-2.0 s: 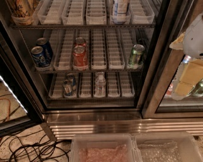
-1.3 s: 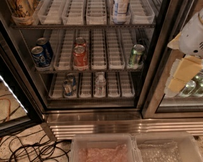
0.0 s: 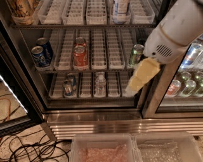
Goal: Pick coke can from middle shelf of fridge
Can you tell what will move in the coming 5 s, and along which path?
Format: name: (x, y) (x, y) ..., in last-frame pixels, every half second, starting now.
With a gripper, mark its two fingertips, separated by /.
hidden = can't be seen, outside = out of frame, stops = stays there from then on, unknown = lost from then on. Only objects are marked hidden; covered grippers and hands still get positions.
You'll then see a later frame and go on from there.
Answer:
gripper with yellow fingers: (128, 94)/(144, 54) (103, 97)/(122, 60) (96, 99)/(115, 62) (92, 97)/(109, 63) (82, 91)/(99, 60) (81, 84)/(98, 55) (77, 81)/(96, 53) (68, 76)/(89, 52) (65, 72)/(88, 50) (63, 68)/(87, 49) (60, 66)/(86, 50)

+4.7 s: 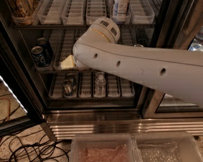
red coke can: hidden hidden hidden (80, 57) (80, 57) (80, 57) (80, 57) (80, 57) (79, 56) (77, 56) (74, 60)
gripper with yellow fingers: (62, 66)/(87, 48) (59, 66)/(86, 51) (58, 65)/(86, 53) (65, 61)/(88, 53) (69, 59)/(89, 54) (70, 57)/(88, 54) (72, 55)/(88, 55) (73, 55)/(87, 55) (72, 55)/(86, 54) (69, 55)/(84, 53) (66, 58)/(81, 56)

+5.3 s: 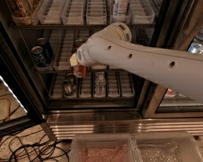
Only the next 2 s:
red coke can: (80, 65) (81, 69) (81, 83) (83, 97) (84, 112)
red coke can: (81, 50) (80, 53) (80, 57) stops
gripper with yellow fingers: (72, 63)/(87, 62) (72, 66)/(88, 66) (72, 79)/(89, 80) (73, 92)/(92, 95) (75, 106)/(95, 109)

